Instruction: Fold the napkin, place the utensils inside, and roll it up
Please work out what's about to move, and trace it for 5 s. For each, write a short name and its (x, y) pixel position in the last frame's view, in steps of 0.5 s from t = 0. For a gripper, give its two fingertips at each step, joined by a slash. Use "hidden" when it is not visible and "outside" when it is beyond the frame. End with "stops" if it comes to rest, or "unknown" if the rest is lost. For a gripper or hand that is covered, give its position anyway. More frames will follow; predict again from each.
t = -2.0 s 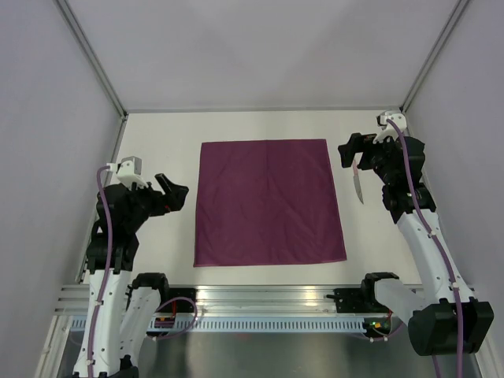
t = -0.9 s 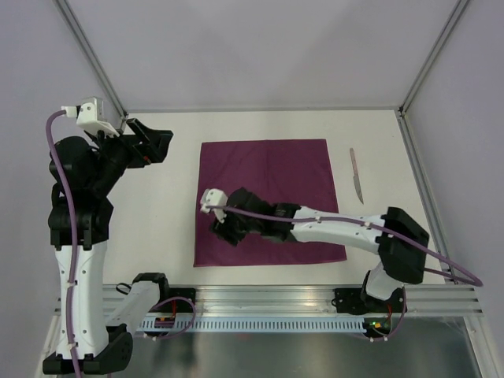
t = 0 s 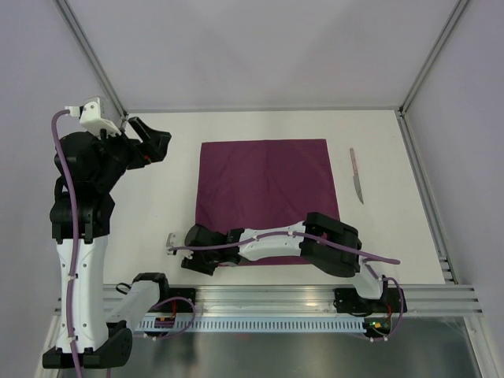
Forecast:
purple cloth napkin: (268, 203) (268, 203) (268, 203) (268, 203) (269, 202) (273, 196) (280, 191) (285, 186) (288, 185) stops
robot's left gripper: (140, 139)/(168, 133) (141, 141)/(168, 135) (143, 144)/(170, 138) (143, 144)/(171, 138) (145, 146)/(172, 139) (151, 147)/(176, 142) (159, 153)/(183, 148) (165, 161)/(188, 157) (168, 163)/(190, 159) stops
robot's right gripper: (199, 268)/(202, 254) (197, 269)/(200, 256) (197, 262)/(197, 261) (199, 258)/(199, 258) (194, 244)/(194, 244) (221, 207)/(221, 207) (257, 180)/(257, 180) (281, 164)/(281, 164) (294, 154)/(294, 154) (304, 152)/(304, 152) (310, 146)/(310, 146)

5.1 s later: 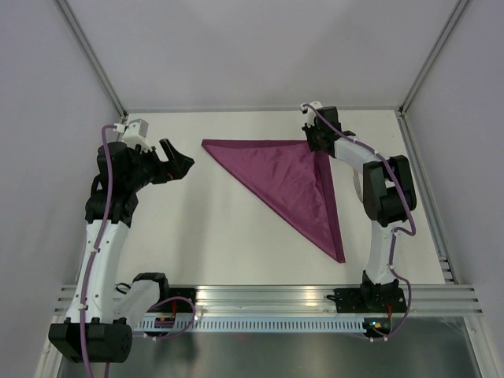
pink-handled knife: (357, 176) (357, 176) (357, 176) (357, 176) (357, 176) (357, 176) (357, 176) (357, 176) (356, 173) (336, 173) (290, 186)
robot's left gripper: (169, 164)/(192, 160) (170, 164)/(192, 160) (170, 164)/(192, 160) (170, 164)/(192, 160) (171, 165)/(193, 161) (171, 166)/(193, 162) (175, 171)/(196, 169) (178, 174)/(198, 172) (178, 174)/(199, 173) (176, 170)/(197, 168) (173, 165)/(195, 163)
robot's right gripper: (313, 142)/(313, 142) (320, 141)/(320, 141) (325, 140)/(325, 140) (327, 140)/(327, 140) (328, 142)/(328, 142) (328, 135)/(340, 132) (354, 154)/(364, 154) (352, 167)/(358, 166) (356, 168)/(356, 168) (328, 154)/(328, 154) (279, 184)/(279, 184)

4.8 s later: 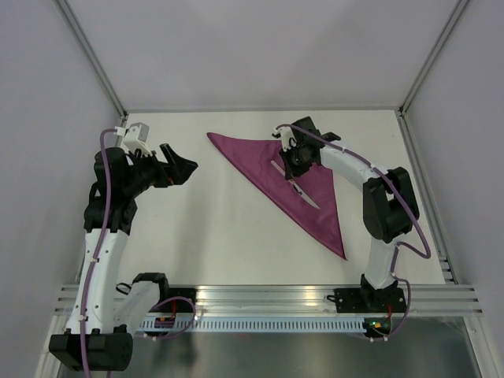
pink-handled knife: (295, 185) (280, 189) (268, 188) stops
robot's left gripper: (174, 165)/(195, 163) (174, 166)/(195, 163) (174, 166)/(195, 163) (174, 167)/(196, 163) (175, 167)/(196, 164) (174, 167)/(196, 164) (175, 168)/(196, 164) (184, 163)/(205, 161) (270, 193)/(290, 207) (315, 239)/(326, 263) (333, 241)/(341, 264)
robot's right gripper: (288, 176)/(288, 176) (269, 182)/(269, 182) (262, 181)/(262, 181) (260, 177)/(260, 177) (260, 179)/(260, 179) (260, 180)/(260, 180) (258, 181)/(260, 179) (257, 178)/(261, 175) (349, 135)/(355, 135) (362, 160)/(368, 161) (362, 158)/(368, 158)

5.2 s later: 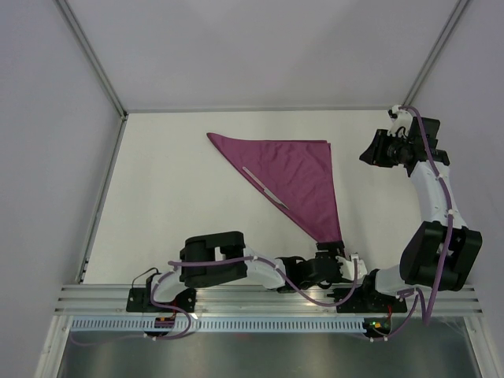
purple cloth napkin: (293, 179) (292, 178) (285, 171) (282, 168) (281, 167) (281, 167) (281, 167) (281, 167) (280, 166) (277, 165) (266, 165)
robot's left gripper: (339, 243)/(345, 264) (344, 251)/(344, 251) (315, 183)/(315, 183) (259, 167)/(259, 167) (255, 167)/(255, 167) (251, 169)/(253, 168) (231, 157)/(242, 153) (209, 151)/(219, 144) (214, 146)/(220, 141) (209, 148)/(209, 148) (193, 159)/(193, 159)
robot's right gripper: (361, 157)/(368, 157) (359, 156)/(365, 157) (358, 156)/(364, 157) (356, 157)/(362, 157) (353, 158)/(359, 159) (350, 159)/(356, 159) (349, 160)/(355, 160) (347, 161)/(353, 161) (346, 161)/(352, 161) (342, 163)/(348, 163) (319, 179)/(324, 178)

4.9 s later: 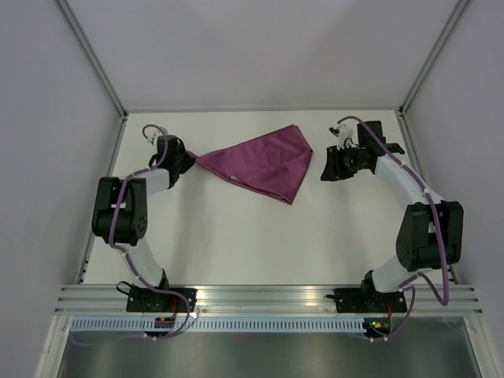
purple cloth napkin: (266, 165) (265, 165) (279, 166) (284, 166) stops
robot's left gripper: (194, 158)/(194, 158) (212, 152)/(212, 152) (277, 174)/(277, 174) (282, 197)/(282, 197) (284, 184)/(284, 184) (289, 185)/(289, 185) (294, 192)/(296, 193) (295, 191)/(302, 196) (298, 186)/(307, 192) (238, 171)/(247, 170) (222, 159)/(233, 158)
robot's right gripper: (321, 178)/(327, 176) (308, 188)/(313, 186) (310, 188)/(315, 185) (311, 187)/(316, 185) (311, 187)/(316, 185) (311, 187)/(316, 185) (312, 187)/(317, 185) (314, 186)/(319, 183) (321, 178)/(327, 175) (317, 179)/(325, 175) (299, 185)/(304, 174)

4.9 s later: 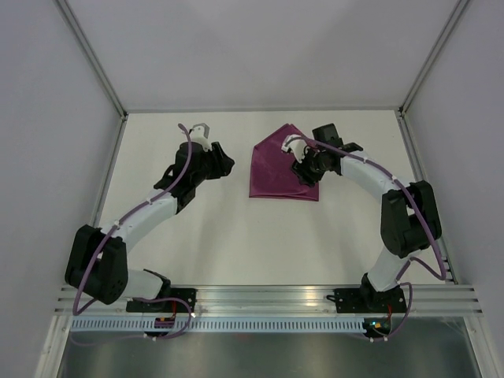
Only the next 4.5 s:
purple cloth napkin: (284, 166) (284, 166) (284, 166) (284, 166) (285, 167) (287, 171) (290, 178) (294, 184) (297, 188) (296, 188)
robot's left gripper: (222, 163)/(233, 161) (218, 155)/(230, 154) (217, 156)/(229, 155) (221, 158)/(233, 159) (233, 166)/(243, 168) (239, 179)/(248, 184) (274, 200)/(283, 212) (288, 208)/(295, 222) (290, 211)/(296, 225) (295, 216)/(296, 218)
robot's right gripper: (301, 182)/(307, 171) (287, 203)/(288, 189) (284, 198)/(285, 185) (286, 196)/(286, 191) (287, 195)/(286, 192) (289, 200)/(289, 198) (294, 211)/(293, 209) (296, 216)/(296, 215) stops

